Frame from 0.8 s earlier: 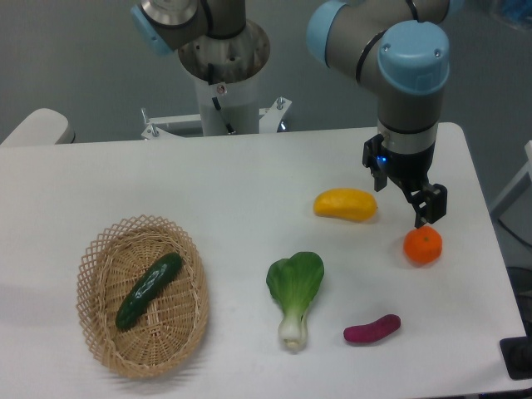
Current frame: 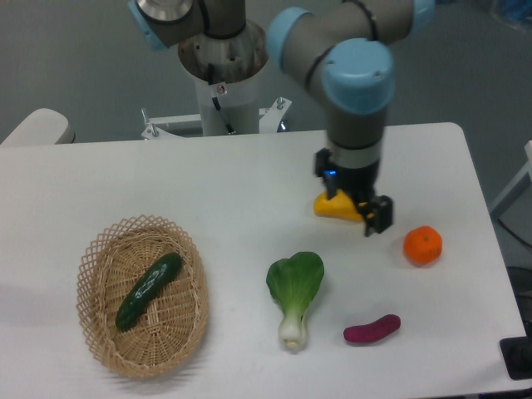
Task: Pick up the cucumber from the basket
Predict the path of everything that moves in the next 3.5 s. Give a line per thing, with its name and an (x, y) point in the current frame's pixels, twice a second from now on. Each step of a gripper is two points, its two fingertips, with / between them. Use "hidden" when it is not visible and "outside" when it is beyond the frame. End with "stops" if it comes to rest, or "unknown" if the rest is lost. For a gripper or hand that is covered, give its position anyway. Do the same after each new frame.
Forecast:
green cucumber: (149, 291) (149, 291) (149, 291) (149, 291) (149, 291) (147, 290) (165, 290) (200, 291)
gripper: (373, 233)/(339, 198) (262, 248)/(216, 230) (187, 278)/(139, 265) (171, 292)/(129, 274) (163, 292)/(124, 271) (159, 293)/(130, 277) (151, 292)/(137, 284) (175, 294)/(163, 285)

